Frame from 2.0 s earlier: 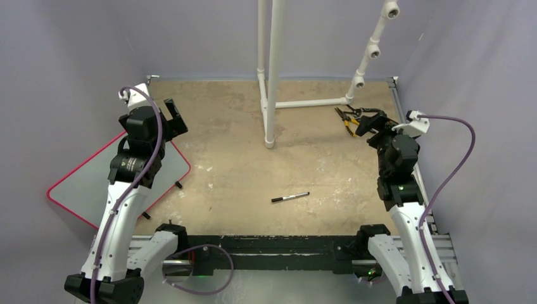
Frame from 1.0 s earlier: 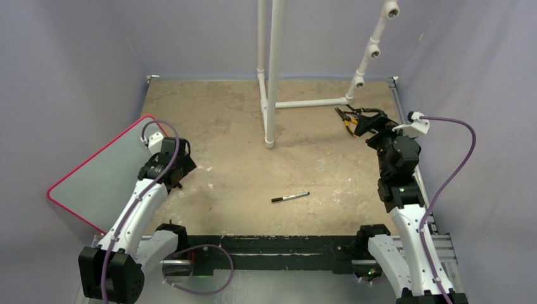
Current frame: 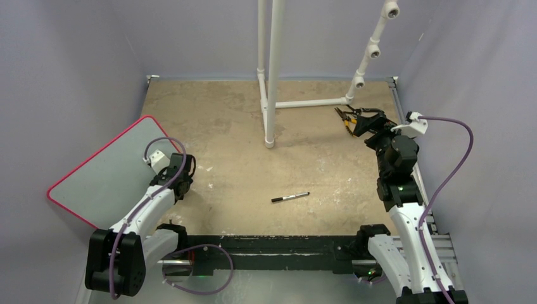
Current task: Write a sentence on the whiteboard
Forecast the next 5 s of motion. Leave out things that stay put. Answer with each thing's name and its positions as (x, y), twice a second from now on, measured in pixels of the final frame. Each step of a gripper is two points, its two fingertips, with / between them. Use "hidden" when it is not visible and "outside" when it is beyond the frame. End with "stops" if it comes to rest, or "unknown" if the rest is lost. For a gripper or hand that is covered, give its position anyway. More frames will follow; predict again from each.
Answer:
red-framed whiteboard: (123, 177) (123, 176) (132, 173) (149, 164) (174, 162) (200, 157) (220, 156) (236, 156) (252, 156) stops
robot's left gripper: (174, 188)/(181, 181) (177, 184)/(179, 182) (185, 182)/(187, 181) (200, 180)/(202, 179) (218, 186)/(219, 185) (241, 185)/(243, 185) (262, 183)/(264, 183) (289, 181)/(290, 181) (306, 188)/(307, 188) (303, 176)/(314, 180) (283, 185)/(292, 193)

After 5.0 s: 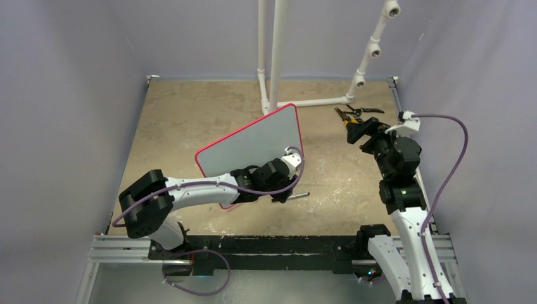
robot's left gripper: (282, 185)/(291, 193) (293, 144)/(306, 152) (261, 88)/(277, 91) (241, 84)/(256, 84) (236, 82)/(250, 81) (234, 82)/(248, 80) (230, 83)/(244, 81) (227, 87)/(242, 85) stops
robot's right gripper: (349, 123)/(370, 130) (307, 158)/(321, 158) (285, 175)/(297, 172) (283, 178)/(294, 176) (284, 177)/(292, 175) (286, 174)/(288, 173) (284, 184)/(284, 184) (290, 178)/(299, 177) (285, 174)/(295, 173) (281, 174)/(287, 172) (283, 174)/(283, 174)

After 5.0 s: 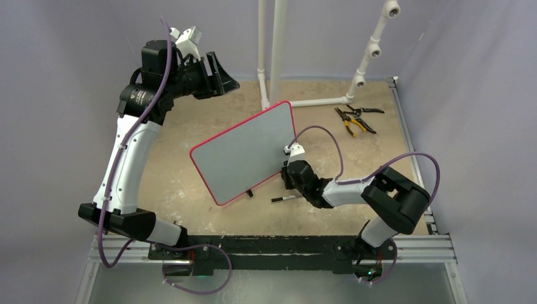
red-framed whiteboard: (246, 153) (249, 154) (260, 151) stops
robot's left gripper: (223, 87)/(238, 84) (222, 87)/(237, 85) (222, 88)/(237, 86) (221, 88)/(237, 86) (220, 87)/(236, 85) (214, 91)/(233, 92) (255, 109)/(271, 119) (291, 179)/(299, 194) (278, 196)/(284, 207) (277, 196)/(281, 203) (274, 200)/(276, 205)
robot's right gripper: (283, 175)/(283, 175) (284, 185)/(284, 185) (287, 186)/(287, 186) (287, 186)/(287, 186) (290, 184)/(290, 184) (291, 175)/(307, 177) (306, 154)/(325, 158) (338, 128)/(357, 137) (344, 115)/(363, 124) (348, 115)/(367, 123) (351, 115)/(369, 122)

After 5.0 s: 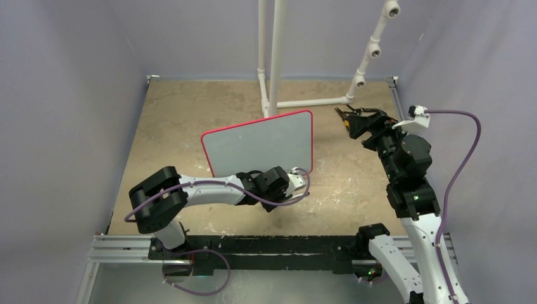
white marker pen: (290, 197) (290, 197) (299, 184) (303, 184) (305, 185) (306, 185) (307, 186) (308, 186) (308, 183) (306, 179) (307, 176)
robot's left gripper: (274, 199)/(277, 205) (276, 202)/(277, 204) (284, 193)/(286, 195) (289, 194)/(291, 196) (292, 195)/(294, 197) (295, 191)/(302, 199) (299, 198)/(300, 199) (299, 199)/(301, 201) (297, 195)/(299, 197) (294, 193)/(295, 195) (295, 189)/(296, 191)
robot's right gripper: (351, 115)/(369, 122) (346, 122)/(364, 128) (312, 168)/(325, 172) (308, 174)/(314, 175) (309, 177)/(309, 177) (310, 178)/(310, 178) (309, 178)/(309, 178) (309, 177)/(309, 177) (311, 172)/(311, 172) (310, 170)/(310, 170) (312, 166)/(313, 166)

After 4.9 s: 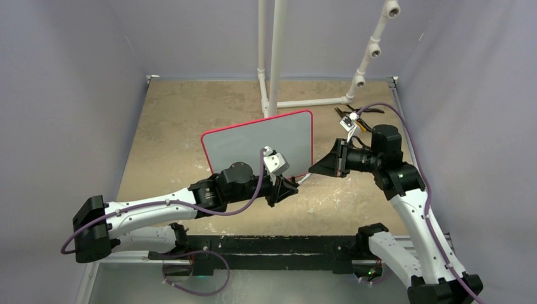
white marker pen: (307, 176) (309, 174) (310, 171) (314, 151) (321, 147) (321, 152) (310, 156) (269, 160) (234, 159) (230, 145) (227, 142)
black marker cap: (295, 185) (297, 183) (295, 184) (290, 222) (293, 238) stops
robot's left gripper: (294, 190)/(296, 192) (295, 188)/(296, 191) (296, 186)/(297, 189) (287, 202)/(289, 206) (281, 203)/(286, 209) (275, 188)/(285, 198) (268, 110)/(283, 117) (217, 104)/(236, 104) (201, 128)/(217, 123) (202, 134)/(214, 129) (203, 134)/(213, 130)
robot's right gripper: (311, 167)/(312, 167) (314, 167)/(315, 166) (317, 162)/(317, 162) (323, 142)/(324, 141) (330, 139)/(331, 138) (329, 144)/(330, 143) (325, 147)/(326, 146) (279, 156)/(280, 155) (237, 150)/(238, 150) (234, 141)/(236, 140) (232, 139)/(233, 139)

